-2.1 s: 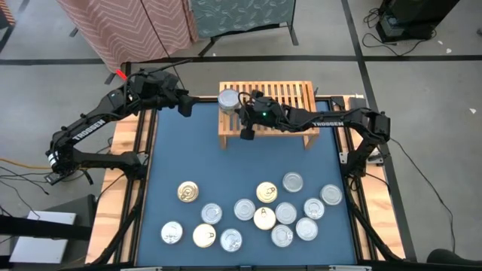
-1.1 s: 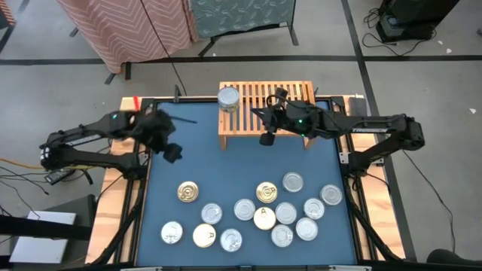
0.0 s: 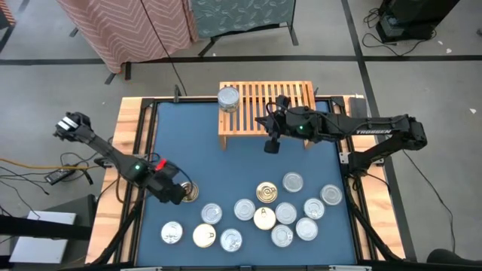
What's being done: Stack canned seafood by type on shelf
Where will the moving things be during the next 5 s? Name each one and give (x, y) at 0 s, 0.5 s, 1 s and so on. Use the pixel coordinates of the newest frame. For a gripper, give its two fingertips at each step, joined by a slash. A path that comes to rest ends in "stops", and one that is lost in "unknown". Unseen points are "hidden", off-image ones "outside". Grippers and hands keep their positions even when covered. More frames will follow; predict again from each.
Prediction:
gold pull-tab can: (188, 191) (196, 188) (215, 173) (230, 173) (230, 173) (230, 173) (232, 173) (233, 172) stops
robot's left gripper: (174, 184)/(182, 191) (187, 185)/(196, 191) (213, 164)/(221, 168) (217, 157)/(223, 159) (213, 159)/(219, 161) (212, 160)/(219, 162) (215, 162)/(222, 163) (221, 164)/(227, 164) (219, 168)/(225, 169) (222, 172)/(229, 171) (225, 176)/(232, 175)
robot's right gripper: (255, 120)/(255, 120) (254, 124)/(254, 124) (251, 135)/(251, 135) (246, 161)/(246, 161) (232, 178)/(232, 178) (236, 174)/(236, 174) (240, 173)/(240, 173) (242, 173)/(242, 173) (244, 172)/(244, 172) stops

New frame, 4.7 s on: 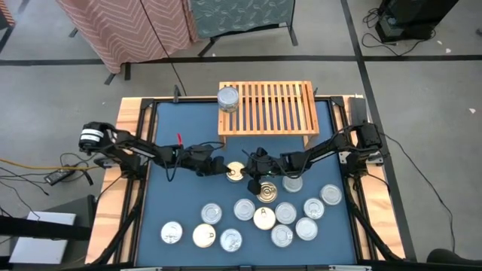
gold pull-tab can: (236, 172) (236, 172) (236, 172) (237, 170) (238, 169) (241, 165) (243, 158) (235, 141) (226, 126) (223, 120) (223, 120)
robot's left gripper: (225, 172)/(232, 171) (225, 175)/(232, 174) (226, 173)/(233, 171) (232, 175)/(237, 172) (233, 176)/(237, 174) (238, 176)/(241, 172) (241, 163)/(238, 158) (233, 143)/(230, 138) (219, 125)/(219, 120) (222, 124)/(223, 119) (222, 120)/(223, 115)
robot's right gripper: (244, 170)/(244, 170) (245, 170)/(245, 170) (244, 170)/(244, 170) (245, 169)/(245, 169) (245, 169)/(245, 169) (253, 157)/(253, 157) (267, 140)/(267, 140) stops

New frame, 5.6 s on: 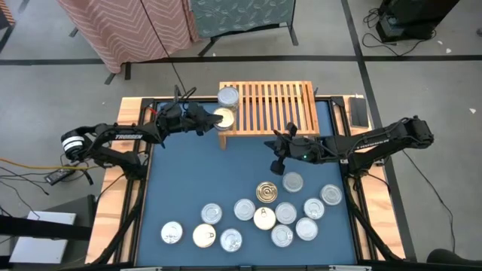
robot's left gripper: (222, 121)/(223, 117) (222, 123)/(224, 119) (222, 122)/(223, 117) (222, 120)/(223, 115) (223, 117)/(223, 113) (223, 118)/(223, 113) (223, 122)/(223, 117) (223, 123)/(223, 118) (222, 123)/(221, 118) (219, 131)/(219, 126) (220, 128)/(220, 122)
robot's right gripper: (264, 143)/(264, 143) (246, 141)/(246, 141) (238, 135)/(238, 135) (239, 139)/(239, 139) (239, 140)/(239, 140) (239, 140)/(239, 140) (231, 139)/(232, 138) (219, 138)/(219, 137) (223, 131)/(223, 130) (226, 132)/(226, 132) (227, 132)/(227, 132)

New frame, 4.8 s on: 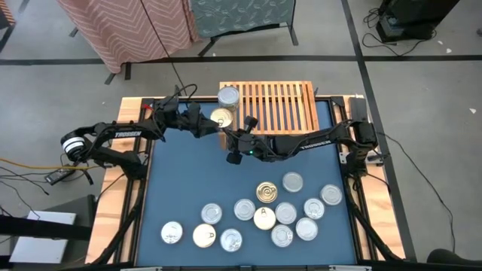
robot's left gripper: (219, 130)/(219, 124) (220, 126)/(221, 120) (221, 127)/(221, 122) (220, 130)/(220, 124) (213, 135)/(211, 129) (213, 113)/(214, 106) (214, 115)/(214, 107) (211, 112)/(211, 102) (212, 107)/(209, 97) (212, 108)/(208, 100) (215, 113)/(211, 106)
robot's right gripper: (228, 131)/(228, 131) (223, 131)/(223, 130) (221, 121)/(221, 121) (230, 121)/(230, 121) stops

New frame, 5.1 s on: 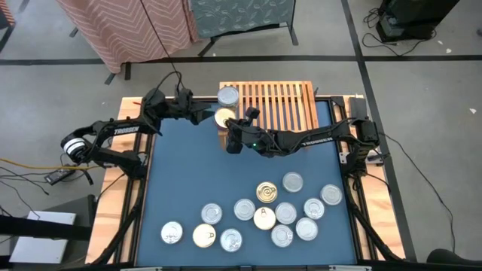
robot's left gripper: (216, 114)/(212, 107) (216, 114)/(213, 107) (216, 115)/(214, 108) (216, 109)/(215, 102) (218, 107)/(217, 100) (217, 104)/(216, 97) (217, 104)/(217, 98) (219, 106)/(218, 101) (221, 108)/(219, 102) (222, 108)/(219, 102) (193, 118)/(177, 123)
robot's right gripper: (228, 120)/(229, 119) (228, 124)/(231, 119) (229, 134)/(231, 125) (231, 131)/(233, 122) (235, 124)/(238, 115) (228, 130)/(231, 120) (219, 139)/(221, 129) (223, 135)/(225, 126) (231, 126)/(235, 118) (236, 123)/(241, 116) (241, 127)/(244, 120)

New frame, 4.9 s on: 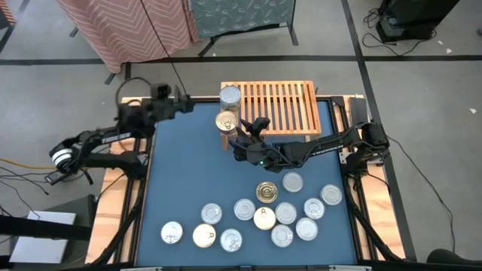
robot's left gripper: (195, 106)/(179, 111) (206, 128)/(201, 135) (213, 126)/(214, 135) (220, 124)/(221, 132) (219, 117)/(222, 125) (220, 114)/(223, 121) (220, 110)/(223, 118) (212, 99)/(214, 107) (211, 99)/(214, 107) (212, 101)/(214, 108) (213, 106)/(215, 113)
robot's right gripper: (238, 127)/(242, 120) (247, 126)/(251, 120) (250, 124)/(255, 118) (251, 124)/(255, 118) (248, 126)/(253, 119) (240, 133)/(244, 126) (234, 139)/(238, 132) (228, 142)/(231, 134) (229, 143)/(231, 135) (232, 134)/(235, 127) (232, 140)/(235, 132)

